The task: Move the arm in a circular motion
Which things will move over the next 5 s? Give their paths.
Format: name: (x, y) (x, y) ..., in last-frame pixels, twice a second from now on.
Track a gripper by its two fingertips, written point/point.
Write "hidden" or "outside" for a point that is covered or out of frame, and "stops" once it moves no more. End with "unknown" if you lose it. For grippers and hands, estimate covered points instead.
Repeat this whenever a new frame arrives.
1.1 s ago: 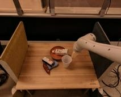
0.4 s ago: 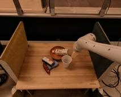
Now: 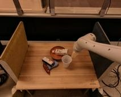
robot's right gripper: (71, 56)/(73, 44) (71, 56)/(73, 44) (71, 56)/(73, 44) (68, 55)/(68, 42) (58, 52)/(54, 41) (53, 56)/(47, 46) (60, 61)/(54, 49) (72, 54)/(69, 43) (66, 48)/(61, 38) (55, 57)/(48, 47) (63, 62)/(56, 51)

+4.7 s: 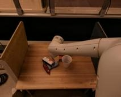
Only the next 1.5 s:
robot's right gripper: (56, 61)/(48, 51) (69, 59)/(64, 47) (69, 49)/(66, 38) (57, 53)/(51, 42)

